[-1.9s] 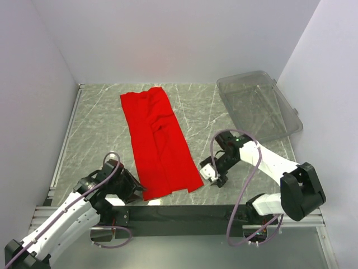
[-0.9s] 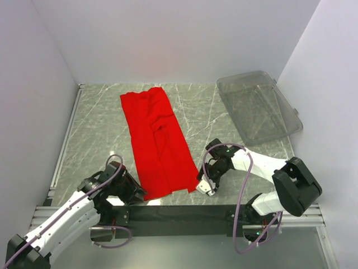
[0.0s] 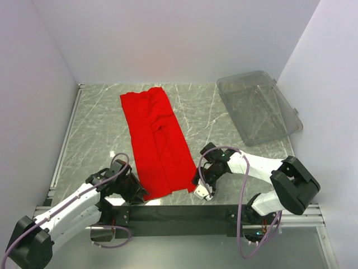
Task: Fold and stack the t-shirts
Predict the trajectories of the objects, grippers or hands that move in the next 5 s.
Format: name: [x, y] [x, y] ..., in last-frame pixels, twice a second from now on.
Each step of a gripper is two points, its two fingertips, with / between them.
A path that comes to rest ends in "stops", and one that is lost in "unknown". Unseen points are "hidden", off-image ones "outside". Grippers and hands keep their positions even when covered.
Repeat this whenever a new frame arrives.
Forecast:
red t-shirt: [159, 145] [159, 145] [159, 145] [159, 145] [158, 144] [157, 138] [154, 131] [152, 126] [152, 124] stops
robot's left gripper: [143, 201]/[149, 194] [143, 200]/[149, 193] [143, 200]/[148, 193] [143, 200]/[148, 194] [147, 196]/[147, 196] [147, 185]/[147, 185] [138, 161]/[138, 161] [135, 138]/[135, 138] [132, 130]/[132, 130] [132, 127]/[132, 127] [131, 127]/[131, 127]
robot's right gripper: [200, 189]/[192, 182] [193, 190]/[186, 184] [192, 187]/[187, 181] [186, 183]/[186, 183] [186, 183]/[186, 183] [186, 174]/[186, 174] [177, 153]/[177, 153] [165, 133]/[165, 133] [165, 123]/[165, 123] [165, 123]/[165, 123] [164, 120]/[164, 120]

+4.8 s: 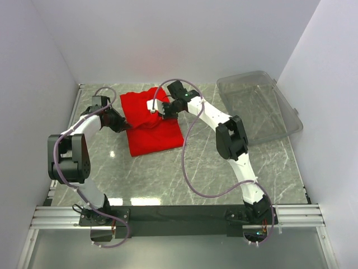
red t-shirt: [151, 122] [151, 122] [151, 122] [151, 122] [151, 122] [151, 122] [151, 122] [151, 121] [152, 124] [155, 131] [159, 138]
robot's left gripper: [132, 126]/[132, 126] [131, 125]/[131, 125] [131, 124]/[131, 124] [124, 120]/[129, 114] [124, 143]/[130, 136] [128, 158]/[133, 151] [131, 157]/[136, 150] [133, 153]/[135, 151] [133, 149]/[133, 149] [133, 166]/[133, 166] [132, 149]/[132, 149]
robot's right gripper: [164, 119]/[164, 119] [164, 118]/[164, 118] [164, 116]/[164, 116] [163, 107]/[164, 98] [185, 135]/[182, 125] [182, 149]/[178, 139] [182, 147]/[179, 137] [181, 141]/[180, 139] [181, 140]/[181, 140] [190, 151]/[190, 151] [190, 150]/[190, 150]

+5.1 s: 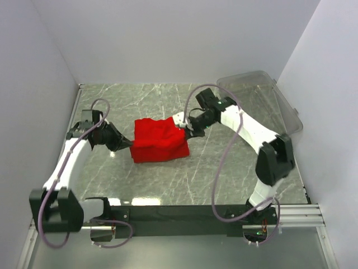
red t-shirt: [160, 140] [158, 137] [159, 133] [160, 131] [159, 128] stops
robot's left gripper: [133, 144]/[133, 144] [133, 127]/[133, 127] [135, 118]/[135, 118] [136, 117]/[136, 117] [135, 114]/[136, 113] [125, 101]/[131, 96] [149, 136]/[152, 133] [151, 135]/[154, 132] [148, 138]/[151, 135] [141, 138]/[144, 134] [138, 112]/[141, 107]
robot's right gripper: [185, 139]/[185, 139] [182, 125]/[182, 125] [181, 119]/[181, 119] [180, 115]/[180, 115] [180, 112]/[180, 112] [180, 108]/[183, 103] [171, 136]/[171, 136] [172, 138]/[172, 138] [176, 141]/[176, 141] [177, 141]/[177, 141] [181, 130]/[181, 130]

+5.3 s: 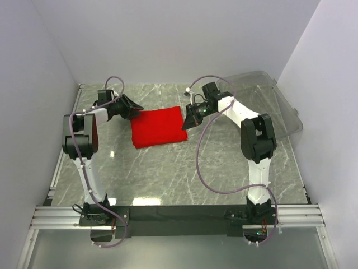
red t-shirt: [158, 127] [158, 127] [158, 127] [158, 127] [158, 127] [158, 127] [159, 127] [155, 127] [124, 118] [105, 114] [104, 115]
robot's left gripper: [140, 113]/[143, 108] [139, 114]/[142, 109] [130, 109]/[134, 104] [129, 130]/[136, 123] [133, 142]/[142, 136] [130, 139]/[140, 133] [137, 139]/[144, 135] [135, 136]/[135, 136] [96, 123]/[96, 123] [81, 130]/[88, 123] [78, 116]/[87, 108]
robot's right gripper: [182, 129]/[182, 129] [184, 133]/[184, 133] [186, 135]/[186, 135] [188, 131]/[191, 128] [190, 135]/[194, 131] [190, 133]/[194, 129] [191, 134]/[195, 130] [192, 134]/[196, 130] [193, 133]/[197, 129] [194, 132]/[198, 128] [194, 130]/[198, 126]

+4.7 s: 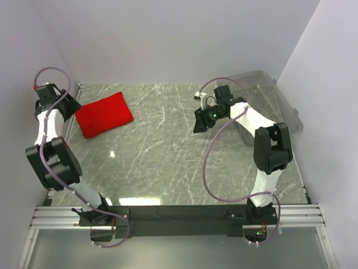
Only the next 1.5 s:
robot's left gripper: [71, 115]/[80, 107] [87, 124]/[95, 116] [80, 116]/[91, 108] [76, 115]/[89, 105]
robot's right gripper: [194, 132]/[198, 128] [197, 125]/[201, 120] [208, 114]/[214, 109] [234, 96]/[250, 94]

